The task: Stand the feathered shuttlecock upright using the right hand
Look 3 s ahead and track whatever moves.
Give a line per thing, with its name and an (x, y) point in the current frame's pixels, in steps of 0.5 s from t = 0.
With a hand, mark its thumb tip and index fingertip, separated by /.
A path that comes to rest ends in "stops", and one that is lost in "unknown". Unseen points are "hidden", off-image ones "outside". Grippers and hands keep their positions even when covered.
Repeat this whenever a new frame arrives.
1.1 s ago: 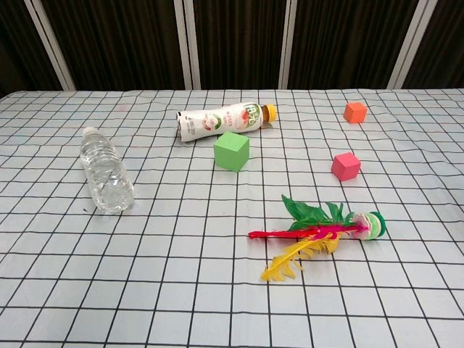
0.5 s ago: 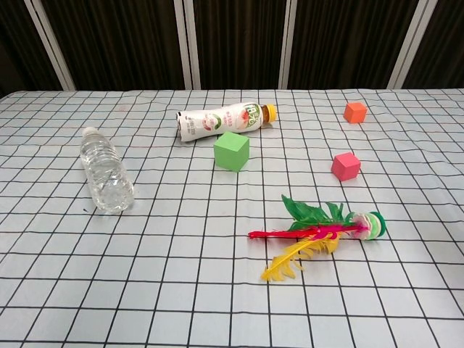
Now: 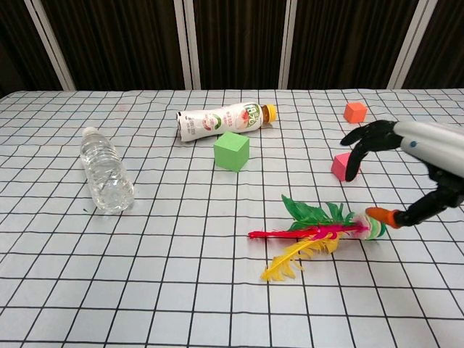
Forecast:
colorful feathered shuttlecock: (323, 232) (323, 232) (323, 232) (323, 232) (323, 234) (328, 220) (357, 190)
five-fingered robot hand: (368, 211)/(349, 179) (323, 252)/(311, 223) (318, 248)/(311, 224) (319, 241)/(315, 228) (319, 234)/(316, 227) (328, 209)/(327, 204) (370, 178)/(369, 171)

